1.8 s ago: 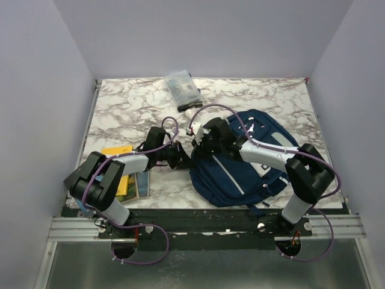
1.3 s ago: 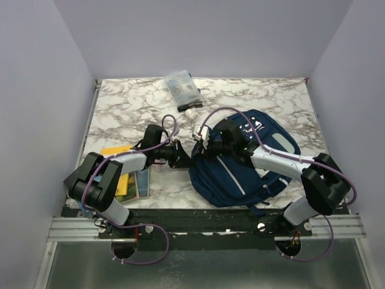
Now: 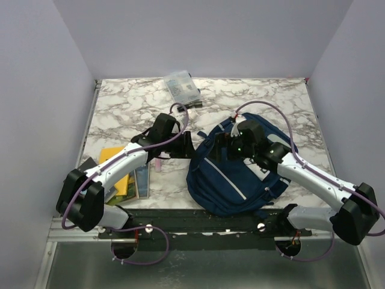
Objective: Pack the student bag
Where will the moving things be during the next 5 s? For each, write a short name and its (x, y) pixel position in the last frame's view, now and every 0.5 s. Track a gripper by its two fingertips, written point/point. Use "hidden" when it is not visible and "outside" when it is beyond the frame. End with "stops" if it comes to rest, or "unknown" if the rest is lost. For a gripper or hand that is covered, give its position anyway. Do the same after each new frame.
robot's left gripper: (190, 156)/(197, 156) (193, 166)/(202, 170) (194, 168)/(200, 171) (195, 169)/(198, 170) (190, 160)/(202, 158) (198, 162)/(198, 162) (203, 155)/(203, 155) (205, 153)/(205, 153) stops
robot's right gripper: (210, 155)/(227, 152) (231, 149)/(249, 153) (228, 145)/(246, 148) (224, 148)/(240, 149) (215, 149)/(230, 139) (211, 157)/(217, 149) (202, 144)/(208, 139) (203, 170)/(205, 171) (208, 167)/(211, 169) (212, 166)/(214, 167) (207, 167)/(210, 169)

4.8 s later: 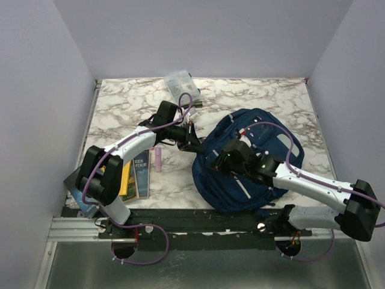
navy blue backpack: (247, 160) (247, 160) (247, 160) (246, 160) (246, 161) (245, 163) (242, 166) stops
robot's left gripper: (205, 151)/(205, 151) (205, 151)/(205, 151) (206, 151)/(206, 151) (206, 151)/(206, 151) (204, 152)/(204, 152) (201, 153)/(201, 153) (194, 151)/(204, 148) (208, 156)/(216, 155) (211, 160)/(212, 160) (201, 155)/(212, 155) (209, 165)/(211, 164)
robot's right gripper: (209, 166)/(212, 167) (207, 170)/(211, 173) (205, 165)/(209, 168) (205, 161)/(206, 162) (208, 170)/(208, 170) (213, 173)/(213, 173) (209, 169)/(209, 169) (209, 171)/(209, 171) (205, 177)/(205, 177) stops

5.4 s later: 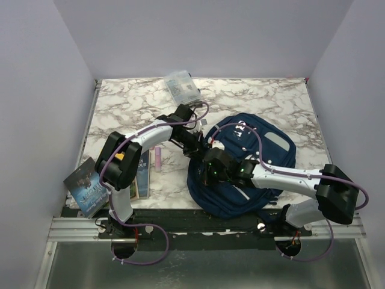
navy blue backpack: (239, 165) (236, 161) (233, 155) (231, 152) stops
robot's left gripper: (206, 161)/(206, 161) (203, 158)/(203, 158) (201, 154)/(201, 154) (198, 153)/(198, 153) (198, 153)/(198, 153) (203, 153)/(203, 153) (204, 154)/(204, 154) (204, 153)/(204, 153) (201, 152)/(201, 152) stops
robot's right gripper: (200, 180)/(200, 180) (210, 189)/(210, 189) (232, 198)/(232, 198) (249, 192)/(249, 192) (252, 177)/(257, 179) (223, 164)/(242, 167) (231, 156)/(250, 162) (241, 166)/(258, 174) (245, 170)/(254, 174) (247, 177)/(255, 182) (250, 181)/(253, 182)

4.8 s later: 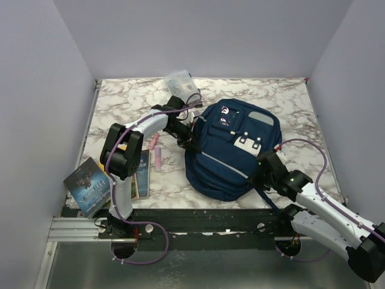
robot's left gripper: (200, 152)/(200, 152) (200, 152)/(200, 152) (202, 154)/(202, 154) (204, 156)/(204, 156) (206, 158)/(206, 158) (209, 163)/(209, 163) (209, 163)/(209, 163) (195, 155)/(205, 153) (155, 159)/(166, 156) (155, 160)/(161, 159) (160, 160)/(167, 158)
robot's right gripper: (249, 180)/(252, 181) (246, 172)/(258, 177) (232, 132)/(240, 138) (234, 126)/(238, 131) (238, 132)/(238, 132) (224, 132)/(224, 132) (214, 130)/(214, 130) (217, 127)/(227, 129) (221, 141)/(231, 143) (224, 146)/(234, 146) (225, 148)/(234, 148)

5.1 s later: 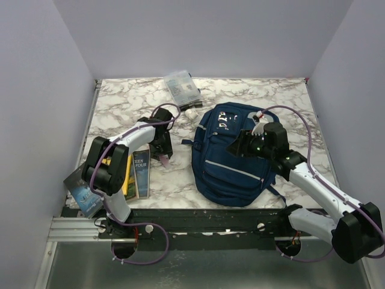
pink highlighter: (162, 159) (164, 158) (177, 153) (190, 147) (195, 144) (195, 144) (194, 144) (199, 145) (220, 142) (230, 142) (228, 146)
robot's left gripper: (160, 159)/(168, 158) (165, 163)/(170, 162) (175, 160)/(179, 159) (194, 151)/(196, 149) (198, 151)/(200, 149) (198, 151)/(200, 149) (196, 154)/(199, 152) (188, 154)/(199, 148) (180, 145)/(193, 135) (190, 157)/(199, 150) (197, 158)/(200, 155)
robot's right gripper: (226, 148)/(235, 148) (227, 150)/(236, 150) (217, 156)/(223, 157) (198, 164)/(203, 164) (197, 160)/(201, 160) (196, 159)/(200, 159) (193, 156)/(197, 156) (195, 155)/(196, 155) (230, 143)/(230, 143) (228, 156)/(228, 156) (227, 151)/(227, 151)

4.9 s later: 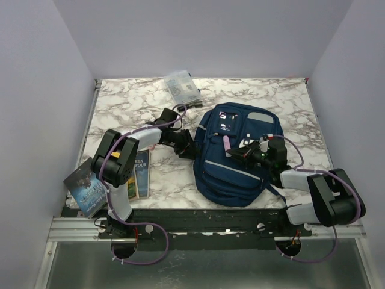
pink highlighter: (227, 146) (229, 142) (231, 131) (232, 120) (232, 122) (228, 119) (221, 118) (218, 118) stops
robot's left gripper: (197, 158)/(201, 154) (199, 157)/(199, 157) (203, 160)/(203, 160) (205, 159)/(205, 159) (205, 158)/(205, 158) (205, 157)/(205, 157) (204, 156)/(204, 156) (204, 158)/(204, 158) (204, 158)/(204, 158) (203, 158)/(206, 157) (164, 140)/(183, 137)
robot's right gripper: (228, 152)/(228, 153) (229, 147)/(229, 147) (227, 135)/(227, 135) (228, 131)/(231, 133) (230, 133)/(234, 135) (229, 130)/(229, 130) (223, 127)/(223, 127) (220, 135)/(223, 136) (230, 137)/(239, 140) (235, 154)/(243, 158) (230, 157)/(238, 158)

